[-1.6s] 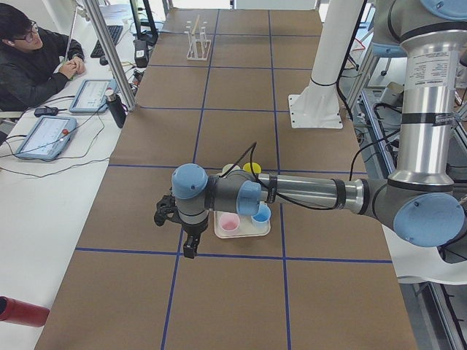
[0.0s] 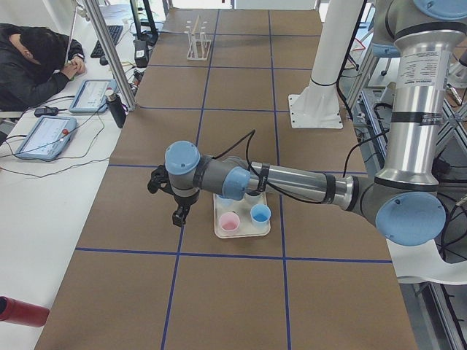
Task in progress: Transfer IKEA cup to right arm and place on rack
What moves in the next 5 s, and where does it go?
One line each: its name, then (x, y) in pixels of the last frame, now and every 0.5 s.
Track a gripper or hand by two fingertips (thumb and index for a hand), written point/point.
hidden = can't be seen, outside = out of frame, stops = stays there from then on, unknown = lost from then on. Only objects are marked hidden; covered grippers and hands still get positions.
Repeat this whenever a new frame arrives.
pink cup: (229, 224) hidden hidden hidden hidden hidden hidden hidden (165, 214) (151, 172) (162, 131)
seated person's left hand as seen in image: (73, 64)/(77, 68) (72, 63)/(76, 67) (71, 62)/(74, 66) (64, 57)/(68, 59) (56, 50)/(59, 51) (56, 50)/(60, 52) (56, 50)/(60, 53) (55, 50)/(58, 53) (48, 50)/(45, 48) stops
robot's left gripper: (184, 222)/(195, 200) (207, 246)/(216, 222) (223, 239)/(228, 216) (225, 240)/(229, 219) (224, 239)/(227, 220) (226, 234)/(229, 222) (229, 228)/(229, 227) (211, 231)/(211, 230) (170, 223)/(170, 222) (155, 178)/(155, 177) (166, 136)/(166, 136)
robot's right gripper: (224, 3)/outside (222, 4)/outside (222, 4)/(221, 0) (222, 5)/(221, 1) (222, 5)/(221, 1) (222, 5)/(221, 1) (222, 5)/(221, 1) (218, 3)/outside (210, 4)/(209, 0) (198, 15)/(198, 11) (195, 36)/(198, 35)

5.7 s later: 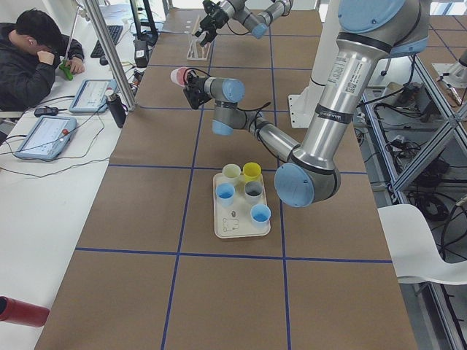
pink cup: (180, 77) (185, 64) (189, 57) (194, 52) (198, 48) (201, 46) (202, 45) (203, 45) (198, 38) (191, 31) (189, 24)
seated person's left hand as seen in image: (44, 53)/(39, 52) (46, 54)/(43, 52) (47, 55)/(43, 52) (46, 54)/(42, 52) (46, 54)/(41, 52) (45, 54)/(41, 52) (46, 54)/(41, 52) (46, 54)/(42, 52) (51, 55)/(50, 55) (57, 57)/(59, 58) (62, 58)/(66, 61)
robot's left gripper: (185, 86)/(185, 85) (190, 73)/(189, 73) (201, 61)/(201, 60) (209, 54)/(208, 54) (207, 52)/(207, 51) (205, 54)/(205, 54) (206, 53)/(206, 52) (209, 52)/(209, 52) (209, 53)/(208, 51) (212, 59)/(204, 47) (206, 62)/(199, 47)
robot's right gripper: (197, 38)/(201, 46) (196, 34)/(200, 47) (195, 34)/(200, 49) (194, 32)/(200, 47) (195, 34)/(201, 50) (195, 34)/(202, 50) (195, 35)/(202, 51) (195, 36)/(201, 52) (194, 41)/(199, 52) (187, 34)/(192, 45) (177, 16)/(181, 25)

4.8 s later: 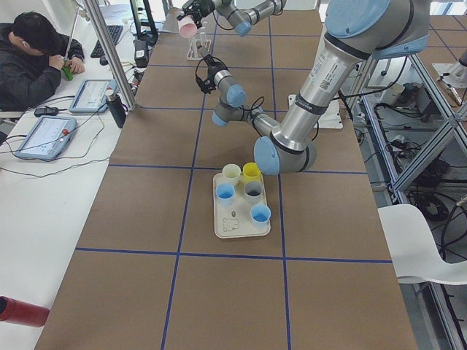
pink cup: (187, 27) (193, 19) (199, 11) (204, 5) (205, 8) (205, 11) (204, 12) (204, 13) (204, 14) (204, 19) (204, 26)
seated person's left hand as seen in image: (61, 58)/(64, 60) (65, 59)/(69, 62) (69, 61)/(73, 64) (72, 63)/(77, 66) stops
robot's left gripper: (208, 60)/(200, 47) (203, 64)/(197, 48) (201, 63)/(196, 45) (202, 64)/(197, 46) (202, 65)/(197, 47) (202, 66)/(197, 48) stops
robot's right gripper: (179, 22)/(183, 32) (181, 7)/(184, 13) (192, 2)/(194, 1) (200, 4)/outside (203, 11)/(204, 5) (204, 13)/(205, 7) (202, 14)/(203, 8) stops

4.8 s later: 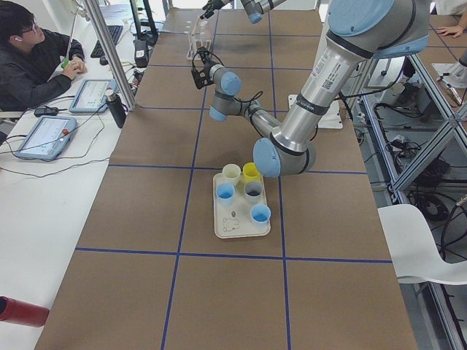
light blue cup: (225, 194) (225, 194) (225, 194) (225, 194) (225, 194) (225, 194) (225, 194) (226, 194) (227, 194) (228, 193) (222, 182)
bystander's hand: (453, 36)/(437, 32) (453, 36)/(437, 32) (453, 36)/(437, 32) (453, 36)/(437, 32) (453, 36)/(437, 32) (453, 36)/(437, 32) (453, 36)/(437, 32) (454, 35)/(438, 32) (457, 31)/(444, 30) (460, 26)/(449, 28) (462, 23)/(452, 26)
robot's left gripper: (204, 69)/(199, 51) (204, 69)/(200, 50) (204, 88)/(204, 67) (204, 126)/(207, 106) (212, 164)/(219, 146) (214, 195)/(222, 177) (212, 209)/(221, 191) (212, 208)/(221, 190) (216, 206)/(225, 189) (221, 203)/(224, 195) (222, 200)/(223, 199)
robot's right gripper: (201, 18)/(203, 9) (203, 17)/(203, 9) (206, 14)/(207, 9) (204, 17)/(206, 17) (202, 30)/(206, 32) (203, 37)/(207, 40) stops

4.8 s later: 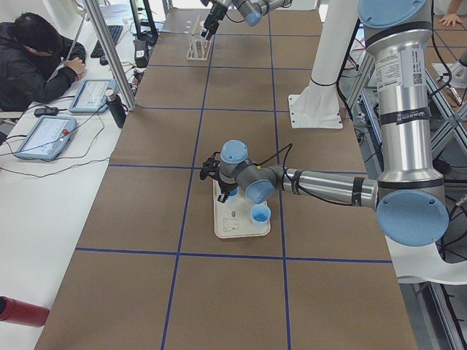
light blue cup: (228, 193) (210, 164) (192, 135) (178, 106) (185, 77) (189, 62) (193, 50) (196, 46) (197, 45) (200, 43) (202, 40)
robot's left gripper: (225, 198)/(225, 198) (204, 195)/(204, 195) (179, 157)/(179, 157) (181, 118)/(180, 118) (191, 86)/(190, 86) (195, 68)/(195, 68) (200, 56)/(200, 56) (202, 52)/(202, 51) (203, 50)/(203, 50) (207, 48)/(207, 48) (209, 46)/(209, 45)
robot's right gripper: (203, 37)/(208, 41) (203, 37)/(208, 41) (203, 37)/(207, 40) (200, 35)/(204, 39) (194, 30)/(200, 39) (192, 28)/(198, 42) (192, 28)/(198, 43) stops

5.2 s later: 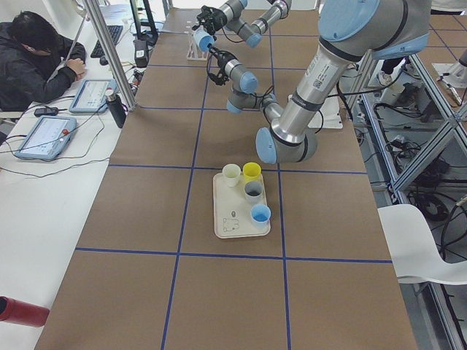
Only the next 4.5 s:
light blue cup: (204, 39) (204, 39) (204, 39) (204, 39) (198, 36) (191, 31) (192, 25) (199, 18) (203, 16) (204, 18)
robot's left gripper: (209, 45)/(209, 45) (210, 44)/(209, 44) (210, 45)/(209, 45) (211, 47)/(209, 45) (216, 51)/(207, 41) (213, 53)/(206, 40) (207, 55)/(201, 37) (211, 60)/(206, 40) stops
robot's right gripper: (193, 31)/(199, 47) (194, 32)/(200, 47) (195, 32)/(200, 48) (194, 35)/(198, 46) (189, 31)/(193, 42) (181, 26)/(184, 34) (182, 21)/(184, 22) (192, 16)/(193, 12) (196, 16)/(197, 11) (198, 19)/(198, 14)

